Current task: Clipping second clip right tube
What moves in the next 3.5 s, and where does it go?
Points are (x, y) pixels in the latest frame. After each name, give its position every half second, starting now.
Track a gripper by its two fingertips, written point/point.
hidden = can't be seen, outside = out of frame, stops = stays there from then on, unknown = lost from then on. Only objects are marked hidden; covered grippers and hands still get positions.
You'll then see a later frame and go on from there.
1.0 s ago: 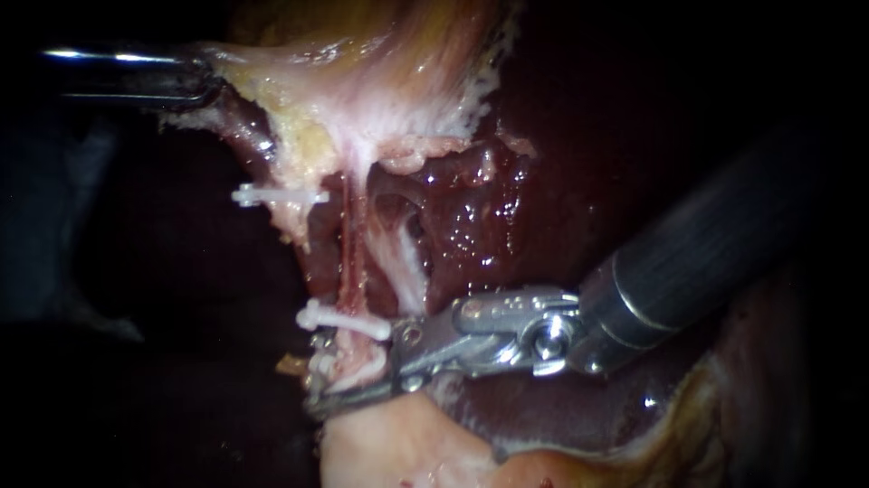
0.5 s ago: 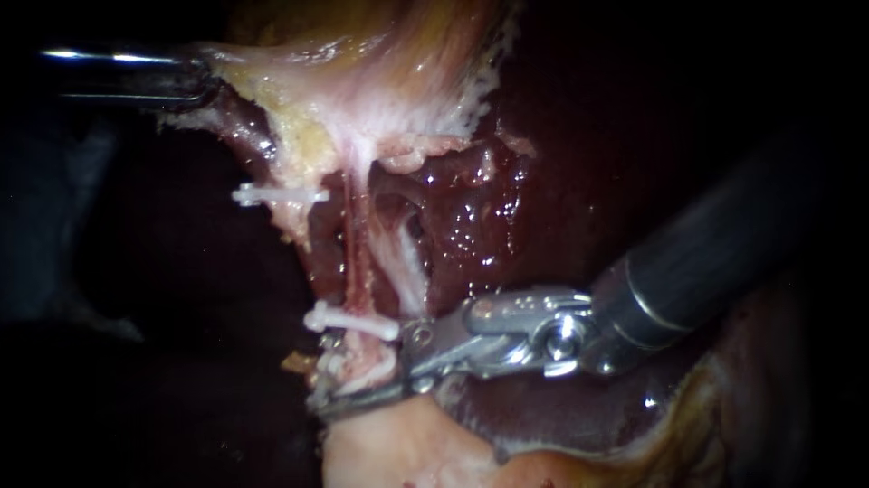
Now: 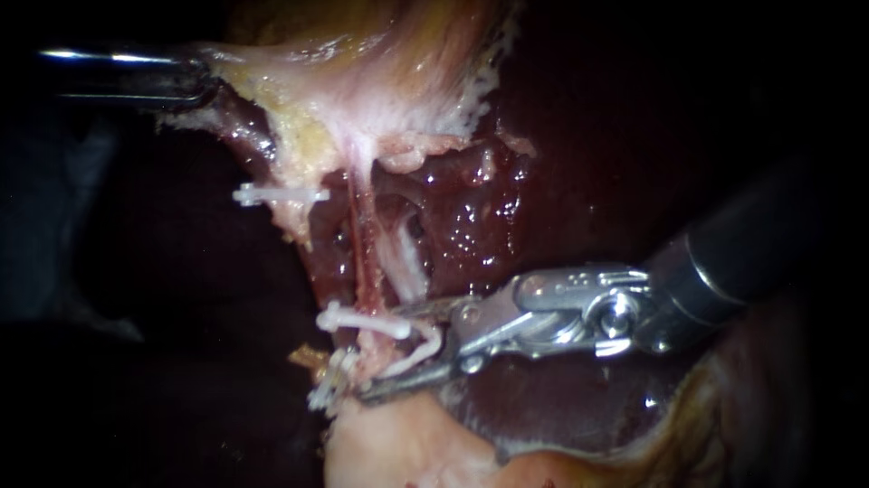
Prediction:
white surgical clip: (410, 347) (425, 323) (414, 304) (374, 303) (351, 323) (339, 357) (338, 357) (333, 352)
closed white surgical clip: (364, 321) (364, 321) (361, 321) (352, 324) (343, 333) (333, 361) stops
thin red tissue tube: (365, 258) (365, 256) (363, 256) (358, 257) (351, 262) (344, 275) stops
right gripper: (361, 394)/(372, 323) (372, 373)/(387, 294) (357, 357)/(372, 275) (314, 351)/(327, 279) (293, 370)/(302, 299) (284, 408)/(284, 329) (284, 399)/(282, 335) (277, 370)/(278, 344)

